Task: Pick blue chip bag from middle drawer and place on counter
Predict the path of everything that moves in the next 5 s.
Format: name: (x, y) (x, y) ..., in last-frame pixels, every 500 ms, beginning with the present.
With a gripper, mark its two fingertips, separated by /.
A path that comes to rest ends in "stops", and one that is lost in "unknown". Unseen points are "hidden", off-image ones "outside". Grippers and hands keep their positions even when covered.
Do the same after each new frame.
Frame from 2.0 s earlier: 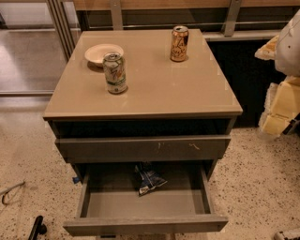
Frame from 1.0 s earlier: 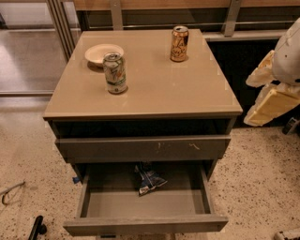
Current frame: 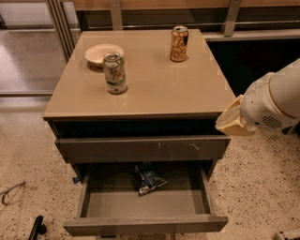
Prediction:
robot gripper: (217, 122)/(216, 127) (213, 131)/(212, 136) (198, 155)/(197, 160) (186, 167)/(184, 171) (180, 173)/(179, 177) (172, 183)/(171, 188) (158, 193)/(157, 199) (151, 195)/(150, 201) (149, 195)/(148, 200) (147, 192)/(146, 197) (146, 185)/(144, 189)

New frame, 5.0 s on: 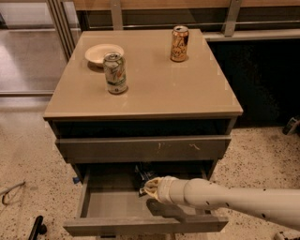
blue chip bag: (149, 177) (149, 177) (149, 177) (149, 177) (149, 177) (146, 178) (144, 178) (142, 178) (138, 180) (135, 183) (135, 185)
robot gripper: (146, 185)/(144, 189) (151, 175)/(144, 194) (157, 166)/(145, 202) (161, 163)/(145, 203) (158, 165)/(142, 200) (154, 169)/(142, 192) (150, 173)/(142, 187) (148, 174)/(143, 186) (145, 177)/(142, 188) (144, 180)/(141, 191) (144, 181)/(141, 193)

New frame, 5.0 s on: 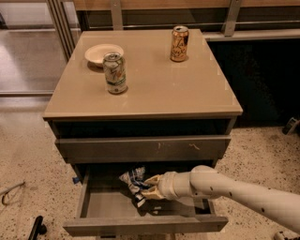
blue chip bag: (135, 185) (137, 189) (138, 185) (138, 177) (139, 169) (138, 153) (138, 127) (141, 118) (145, 110) (154, 96) (163, 83)
robot gripper: (144, 181)/(141, 193) (146, 187)/(143, 199) (148, 185)/(144, 196) (149, 178)/(145, 189) (150, 171)/(146, 183) (150, 154)/(146, 166) (152, 127)/(147, 140) (155, 118)/(149, 131) (159, 111)/(153, 124) (167, 97)/(161, 109) (175, 83)/(168, 95)

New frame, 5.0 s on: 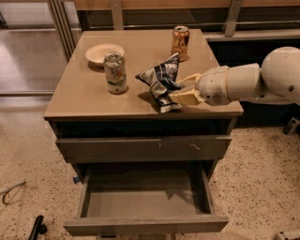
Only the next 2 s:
robot gripper: (175, 83)/(168, 95) (174, 82)/(168, 93) (173, 80)/(167, 90) (176, 78)/(165, 93) (178, 75)/(164, 97)

